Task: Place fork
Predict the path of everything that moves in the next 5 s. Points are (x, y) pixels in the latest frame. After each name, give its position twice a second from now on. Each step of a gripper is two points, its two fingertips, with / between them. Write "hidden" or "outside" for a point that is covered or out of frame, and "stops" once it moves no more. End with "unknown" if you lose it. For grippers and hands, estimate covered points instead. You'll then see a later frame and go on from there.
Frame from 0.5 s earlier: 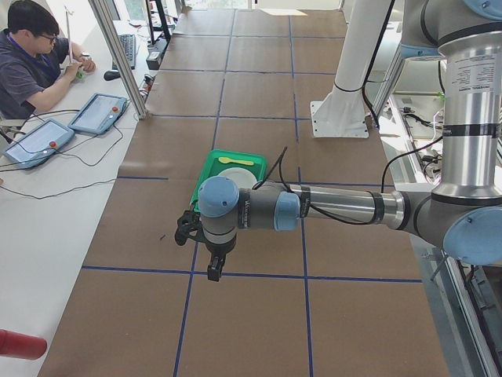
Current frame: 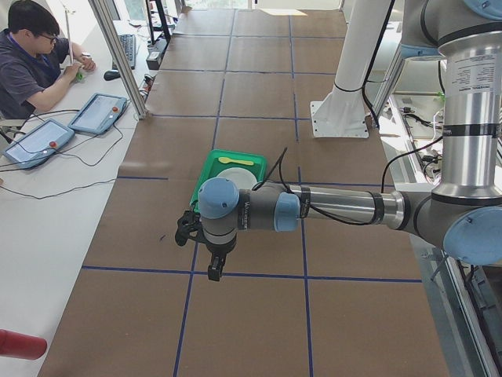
pale green plastic fork: hidden hidden hidden (233, 190) (233, 190) (233, 190) (233, 190) (233, 190) (230, 190) (226, 189) (223, 189)
black robot gripper: (213, 280)/(217, 269) (213, 253)/(216, 242) (213, 225)/(216, 215) (215, 204)/(218, 195) (224, 201)/(227, 191) (230, 199)/(233, 190) (232, 199)/(235, 191) (234, 200)/(236, 193) (233, 199)/(235, 193) (230, 198)/(232, 192) (227, 197)/(230, 192)

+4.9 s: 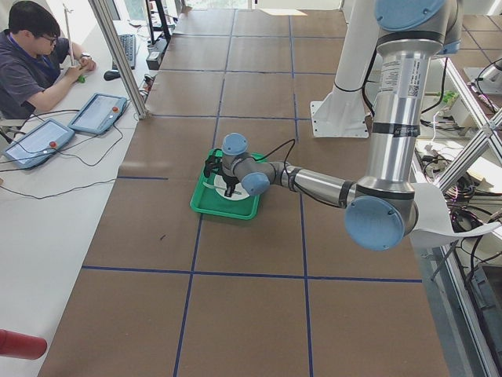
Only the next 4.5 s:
pale green plastic fork: (223, 188) (223, 193) (223, 198) (224, 202) (224, 202) hidden hidden hidden hidden hidden
black robot gripper: (227, 196)/(230, 191) (227, 202)/(230, 195) (227, 207)/(229, 200) (225, 212)/(228, 204) (220, 216)/(223, 206) (216, 240)/(219, 230) (211, 266)/(215, 255) (212, 268)/(216, 257) (214, 269)/(217, 258) (215, 271)/(218, 259)

